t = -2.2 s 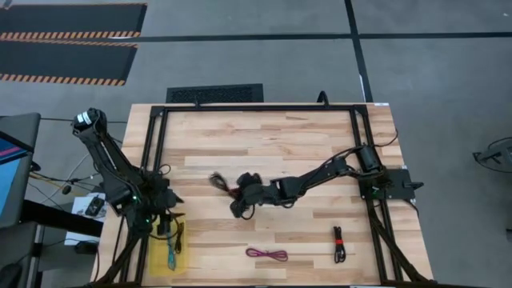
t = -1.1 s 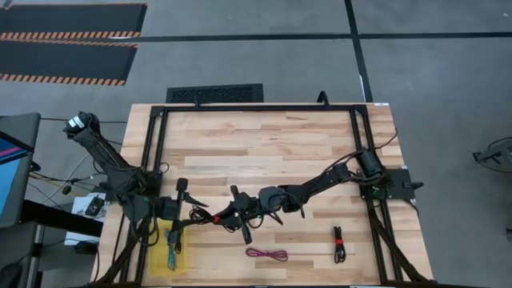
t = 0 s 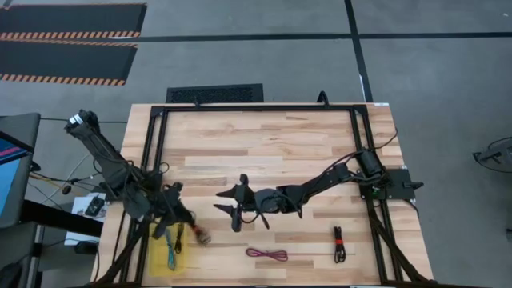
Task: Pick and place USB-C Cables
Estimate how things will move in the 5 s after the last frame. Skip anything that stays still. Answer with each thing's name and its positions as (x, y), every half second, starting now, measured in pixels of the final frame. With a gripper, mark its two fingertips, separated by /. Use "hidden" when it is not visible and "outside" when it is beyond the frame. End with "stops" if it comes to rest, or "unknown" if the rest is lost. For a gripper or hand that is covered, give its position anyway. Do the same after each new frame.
black coiled cable with red strap: (193, 226) (174, 244) (162, 242) (158, 252) (165, 247) stops
robot's left gripper: (192, 220)/(192, 221) (174, 234)/(174, 235) (163, 229)/(163, 230) (164, 238)/(164, 241) (165, 229)/(163, 237) (170, 220)/(168, 229) (183, 201)/(180, 212) (186, 193)/(184, 205) (186, 184)/(186, 196) (189, 182)/(192, 194) (195, 203)/(195, 215)
robot's right gripper: (213, 207)/(216, 196) (214, 206)/(217, 195) (215, 206)/(218, 196) (216, 206)/(219, 196) (216, 204)/(219, 195) (217, 204)/(220, 195) (229, 203)/(232, 195) (232, 203)/(235, 196) (233, 204)/(236, 198) (260, 229)/(261, 224) (267, 261)/(269, 249)

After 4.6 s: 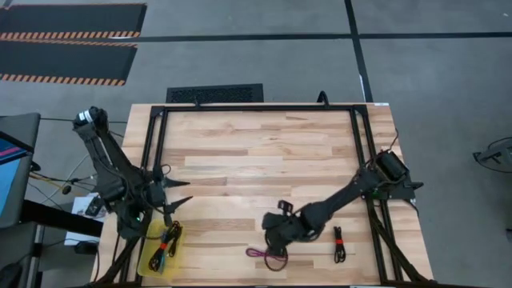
black coiled cable with red strap: (164, 246) (164, 246) (164, 246) (165, 242) (167, 238) (168, 234) stops
pink coiled cable: (267, 254) (267, 254) (267, 254) (267, 254) (267, 254) (267, 254) (267, 254) (266, 252) (259, 242) (235, 214) (220, 199)
yellow plastic tray: (161, 250) (161, 250) (161, 250) (163, 243) (166, 238) (167, 234) stops
robot's left gripper: (190, 183)/(193, 195) (195, 212)/(192, 224) (183, 225)/(180, 236) (174, 230)/(171, 241) (179, 216)/(178, 227) (183, 219)/(181, 230) (189, 209)/(188, 221) (191, 208)/(191, 220) (192, 203)/(193, 215) (195, 189)/(199, 200) (200, 202)/(200, 216)
robot's right gripper: (266, 234)/(268, 228) (269, 263)/(271, 250) (268, 264)/(270, 252) (274, 260)/(276, 252) (275, 255)/(276, 249) (274, 259)/(275, 250) (272, 259)/(273, 250) (272, 262)/(273, 255) (259, 247)/(260, 246) (232, 202)/(232, 202) (222, 203)/(222, 203)

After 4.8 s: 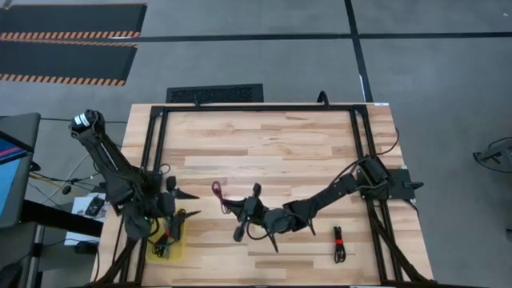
pink coiled cable: (221, 197) (218, 201) (215, 206) (214, 209) (216, 209) (215, 209) (197, 215) (170, 229) (170, 231) stops
robot's left gripper: (200, 198)/(201, 210) (205, 205)/(204, 219) (211, 204)/(206, 217) (211, 203)/(207, 215) (214, 205)/(212, 210) (215, 204)/(215, 205) (198, 210)/(198, 210) (174, 220)/(174, 220) (171, 221)/(173, 225) (178, 206)/(176, 214) (187, 202)/(187, 213)
robot's right gripper: (223, 202)/(223, 202) (218, 213)/(218, 213) (217, 215)/(217, 215) (217, 214)/(217, 214) (217, 214)/(217, 214) (218, 214)/(219, 209) (232, 199)/(237, 192) (236, 201)/(242, 194) (235, 202)/(243, 192) (241, 202)/(249, 193) (271, 226)/(275, 221)

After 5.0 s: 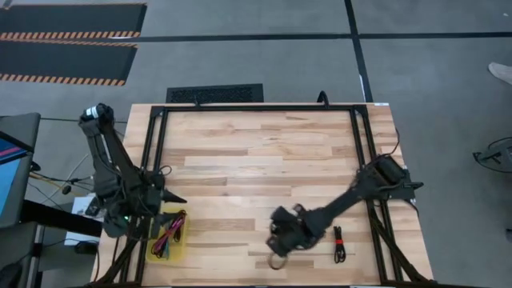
black coiled cable with red strap: (339, 245) hidden hidden hidden hidden hidden (237, 221) (234, 221) (232, 221) (214, 223) (188, 224)
robot's left gripper: (187, 202)/(187, 213) (205, 217)/(204, 228) (214, 213)/(213, 223) (216, 213)/(215, 224) (220, 213)/(218, 224) (220, 219)/(218, 230) (220, 220)/(217, 231) (227, 216)/(223, 228) (239, 216)/(236, 225) (236, 223)/(235, 226) (188, 227)/(188, 229)
robot's right gripper: (271, 226)/(275, 221) (330, 235)/(341, 229) (335, 237)/(346, 232) (331, 234)/(332, 234) (294, 222)/(295, 221) (236, 229)/(236, 227) (229, 216)/(230, 214) (226, 221)/(226, 219) (226, 219)/(225, 216) (227, 213)/(228, 207) (233, 200)/(237, 191)

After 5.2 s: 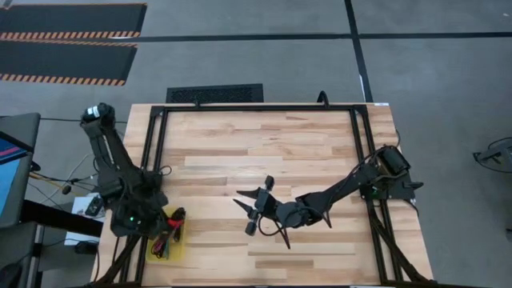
black coiled cable with red strap: (173, 224) (170, 233) (174, 239) stops
robot's left gripper: (174, 225)/(175, 228) (169, 235)/(171, 238) (170, 232)/(173, 237) (175, 225)/(177, 231) (190, 190)/(191, 200) (206, 182)/(206, 191) (204, 156)/(204, 161) (191, 159)/(191, 159) (193, 160)/(193, 160) (193, 161)/(193, 161) (198, 163)/(198, 163)
robot's right gripper: (233, 199)/(237, 191) (234, 200)/(237, 192) (234, 200)/(238, 192) (234, 197)/(238, 190) (222, 211)/(223, 204) (219, 191)/(218, 186) (243, 182)/(242, 176) (281, 170)/(281, 169) (304, 158)/(304, 157) (311, 164)/(310, 164) (314, 174)/(314, 174)

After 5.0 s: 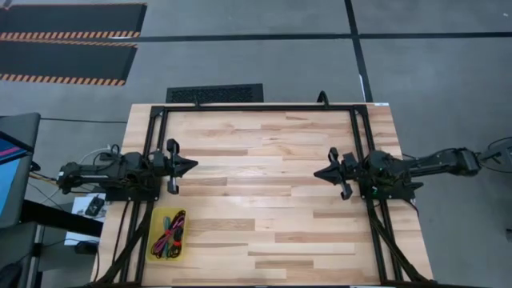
robot's right gripper: (314, 174)/(314, 174) (319, 172)/(319, 171) (325, 171)/(324, 170) (322, 172)/(321, 171) stops

